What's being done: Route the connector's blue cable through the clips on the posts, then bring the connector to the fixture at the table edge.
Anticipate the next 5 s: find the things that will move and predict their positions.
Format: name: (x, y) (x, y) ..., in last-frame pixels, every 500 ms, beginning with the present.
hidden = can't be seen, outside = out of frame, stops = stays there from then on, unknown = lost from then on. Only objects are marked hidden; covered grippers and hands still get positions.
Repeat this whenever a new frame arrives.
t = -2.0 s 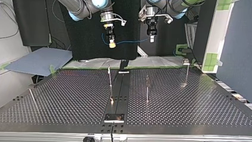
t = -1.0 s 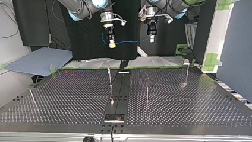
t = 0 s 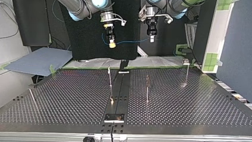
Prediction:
robot's right gripper: (113, 45) (113, 45) (113, 45) (113, 45) (113, 45) (113, 45) (113, 45) (113, 44) (113, 44) (113, 44) (109, 51)

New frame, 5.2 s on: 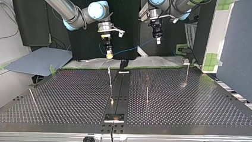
thin blue cable: (134, 48) (135, 57) (136, 63) (137, 68) (136, 70) (135, 72) (135, 74) (134, 76) (133, 76) (132, 79) (131, 81)
robot's left gripper: (158, 43) (159, 53) (164, 66) (169, 70) (167, 74) (166, 78) (167, 80) (165, 84) (163, 87) (164, 90) (165, 90)
robot's right gripper: (110, 55) (109, 62) (111, 64) (110, 71) (106, 73) (103, 74) (102, 75) (101, 76) (97, 79) (94, 82) (93, 82)

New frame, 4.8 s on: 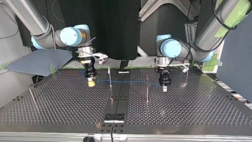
robot's left gripper: (165, 90) (164, 88) (161, 84) (157, 78) (156, 76) (154, 76) (153, 75) (151, 74) (151, 74) (150, 74) (144, 75)

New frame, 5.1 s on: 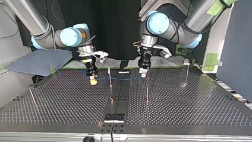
thin blue cable: (131, 79) (131, 79) (131, 79) (131, 79) (131, 79) (131, 79) (131, 80) (131, 79) (131, 76) (131, 70) (131, 66)
robot's left gripper: (142, 74) (135, 72) (138, 79) (138, 81) (140, 83) (139, 83) (137, 84) (137, 83) (134, 79) (130, 74) (126, 68)
robot's right gripper: (95, 81) (95, 81) (95, 81) (95, 80) (95, 80) (96, 80) (95, 80) (95, 80) (95, 78) (94, 73) (94, 71)

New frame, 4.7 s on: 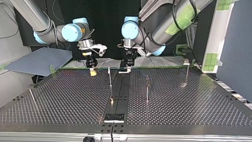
thin blue cable: (131, 68) (130, 65) (130, 64) (130, 64) (131, 63) (131, 62) (131, 63) (131, 64) (130, 66) (129, 68) (128, 70)
robot's left gripper: (129, 71) (124, 66) (122, 65) (121, 64) (120, 61) (120, 60) (120, 61) (120, 62) (120, 64) (120, 66) (120, 68)
robot's right gripper: (94, 72) (95, 69) (94, 63) (91, 62) (93, 59) (92, 61) (92, 61) (90, 63) (87, 64) (84, 66) (82, 67)

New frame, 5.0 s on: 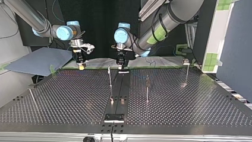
thin blue cable: (128, 70) (128, 72) (127, 75) (126, 76) (126, 76) (126, 75) stops
robot's left gripper: (120, 68) (120, 71) (120, 74) (121, 77) (120, 77) (120, 75) (116, 70) (114, 65) (111, 61) stops
robot's right gripper: (82, 67) (82, 68) (80, 69) (78, 70) (77, 71) (78, 71) stops

